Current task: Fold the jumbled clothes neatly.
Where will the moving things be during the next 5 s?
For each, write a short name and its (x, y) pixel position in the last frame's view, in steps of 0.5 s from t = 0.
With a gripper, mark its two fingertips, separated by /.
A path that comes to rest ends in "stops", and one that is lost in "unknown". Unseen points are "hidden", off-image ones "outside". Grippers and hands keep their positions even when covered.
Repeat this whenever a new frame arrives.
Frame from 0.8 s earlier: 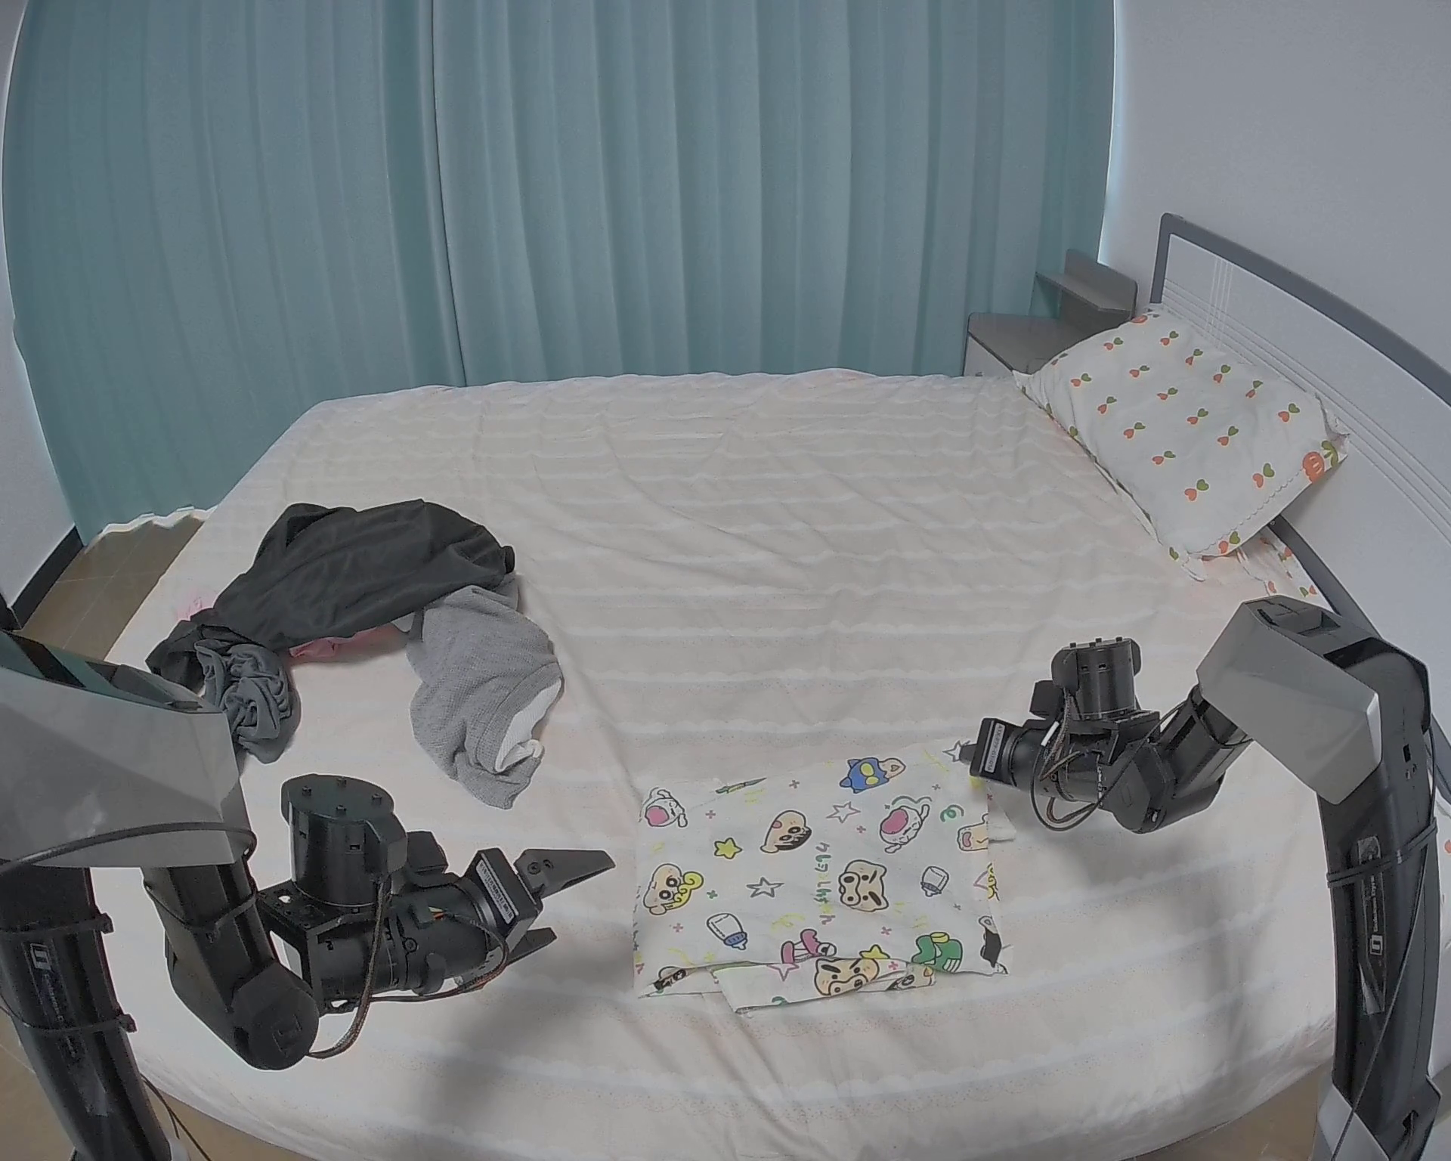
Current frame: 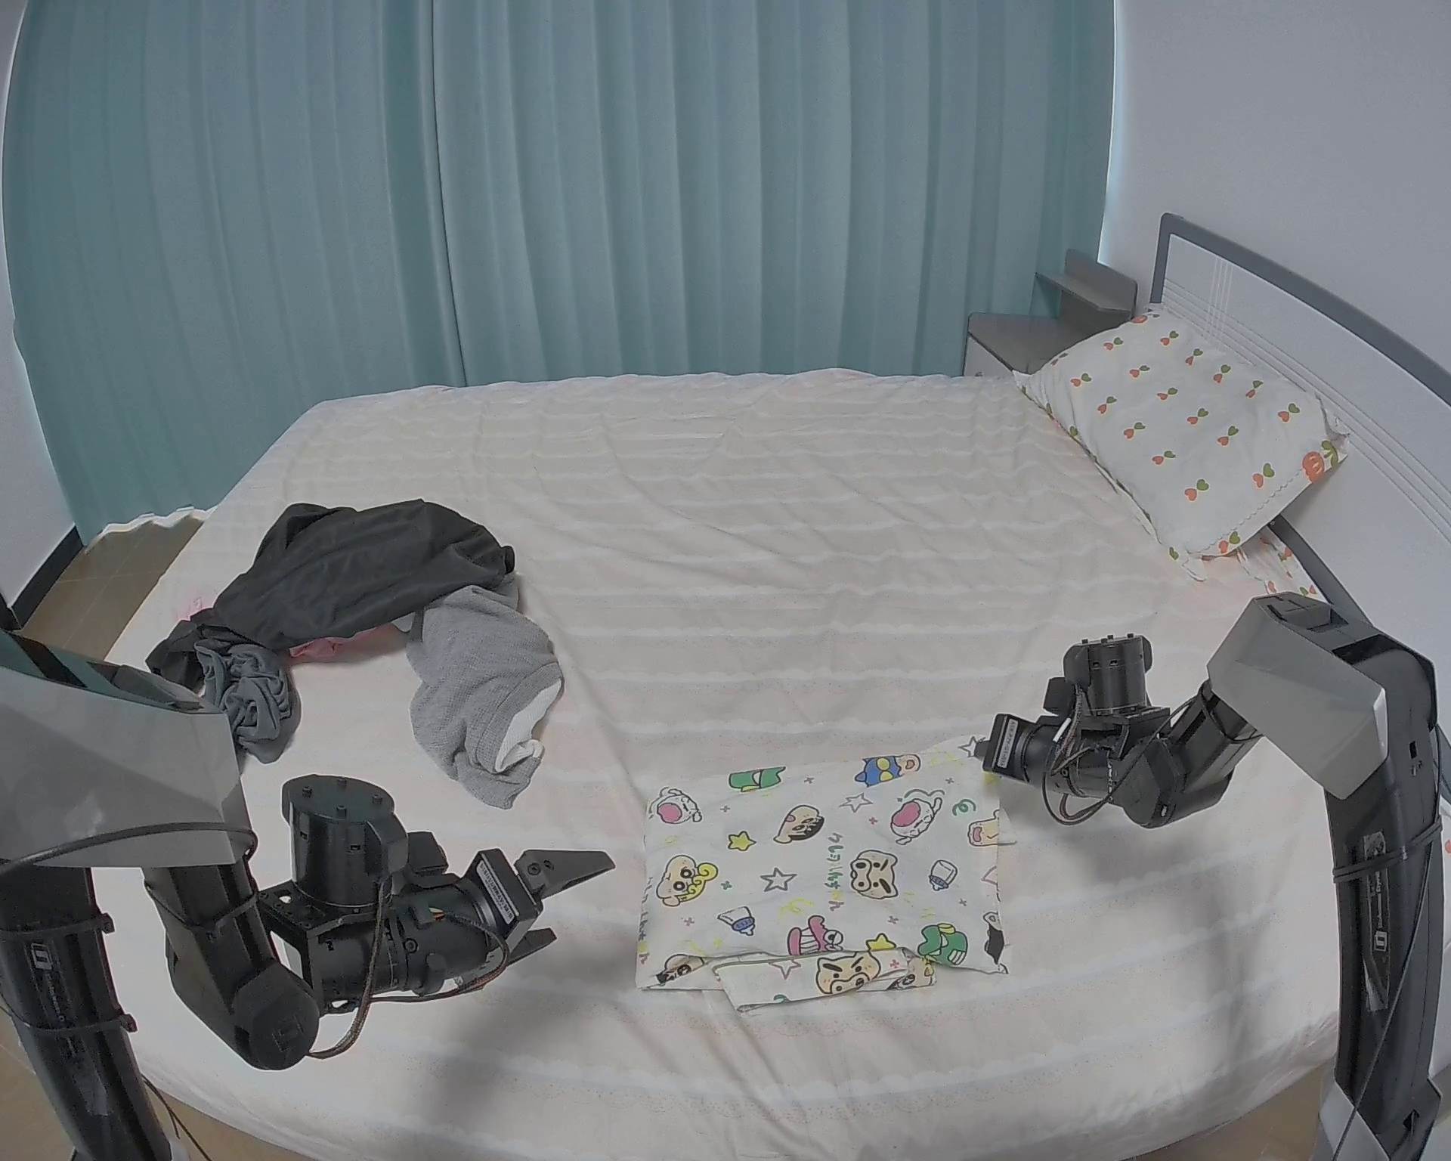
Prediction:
white cartoon-print garment: (823, 873) (821, 875) (821, 875) (821, 875) (821, 875) (817, 875) (800, 879) (727, 874) (586, 851) (539, 843) (519, 839)
robot's left gripper: (551, 931)/(607, 862) (554, 918)/(609, 851) (592, 883)/(665, 844) (637, 868)/(721, 847) (653, 867)/(739, 852) (690, 869)/(697, 868) (657, 868)/(665, 867) (573, 845)/(581, 842) (427, 823)/(433, 819) (376, 822)/(393, 810) (331, 806)/(394, 756)
robot's right gripper: (981, 749)/(984, 750) (953, 766)/(1025, 793) (952, 790)/(1018, 827) (940, 818)/(1006, 853) (937, 821)/(1003, 855) (937, 817)/(1002, 851) (938, 818)/(1003, 853) (938, 819)/(1003, 853) (937, 820)/(1003, 855) (937, 820)/(1003, 855) (965, 770)/(1032, 808)

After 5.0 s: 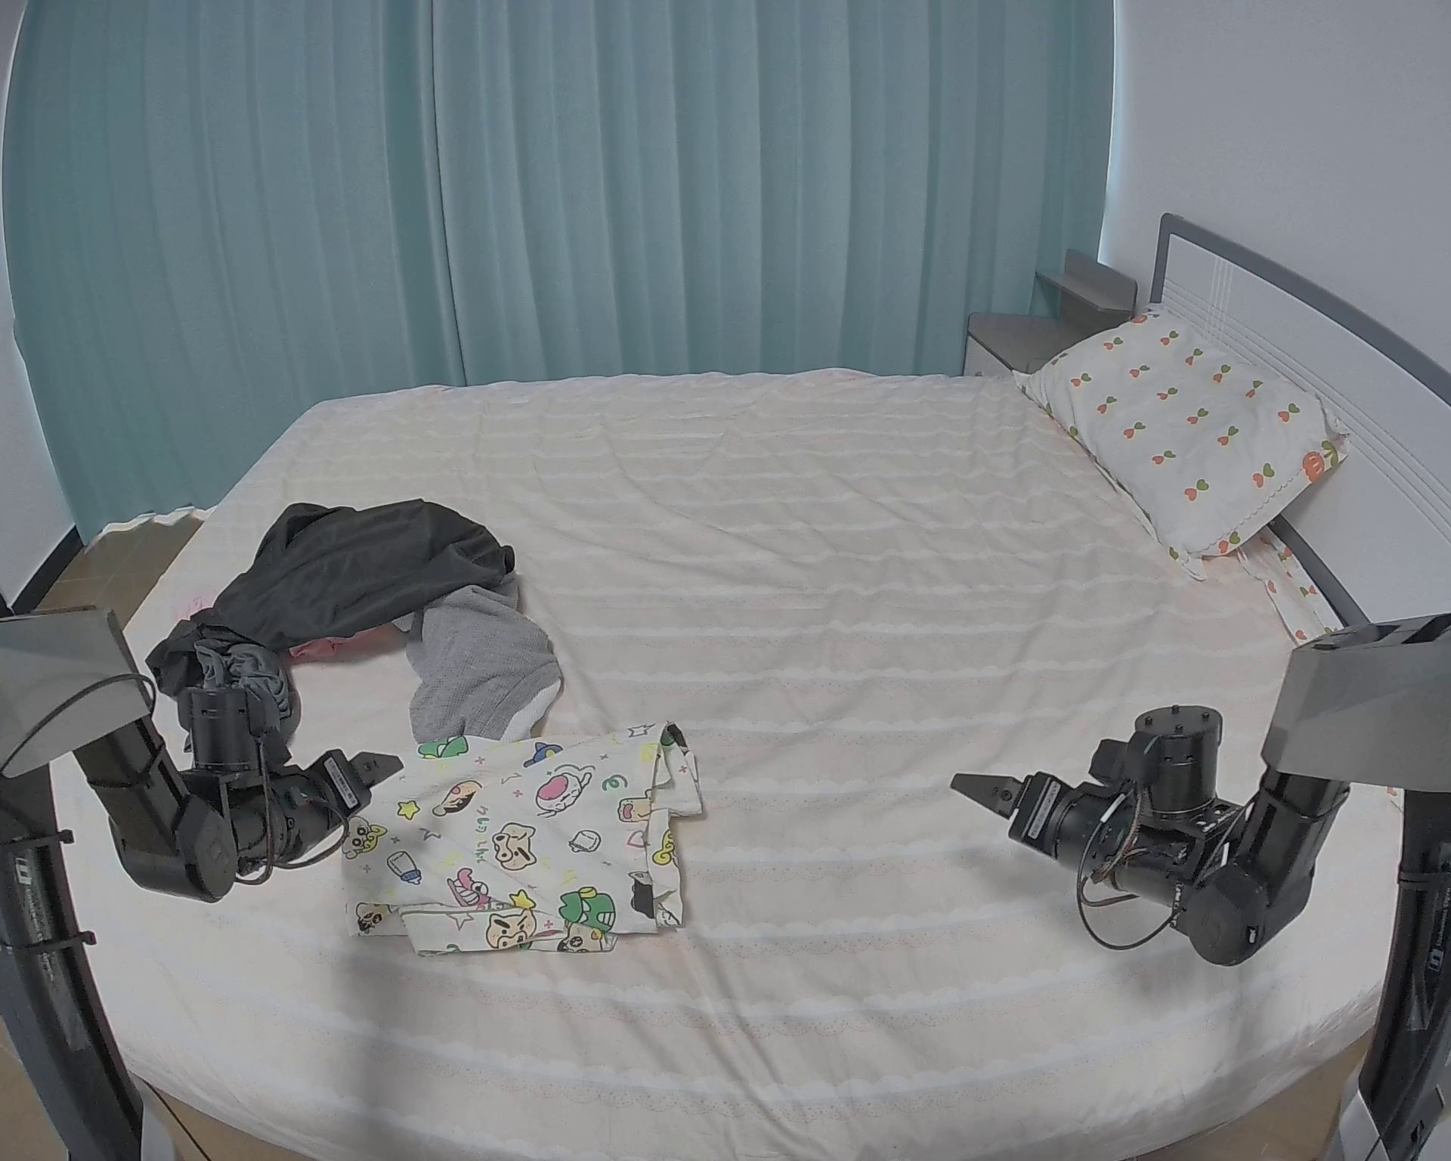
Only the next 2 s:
robot's left gripper: (331, 806)/(394, 756) (278, 706)/(345, 648) (140, 802)/(212, 796) (69, 945)/(161, 983) (67, 949)/(173, 1012)
robot's right gripper: (965, 770)/(1032, 808) (1108, 713)/(1182, 732) (1272, 847)/(1341, 827) (1338, 978)/(1417, 929) (1347, 991)/(1428, 929)

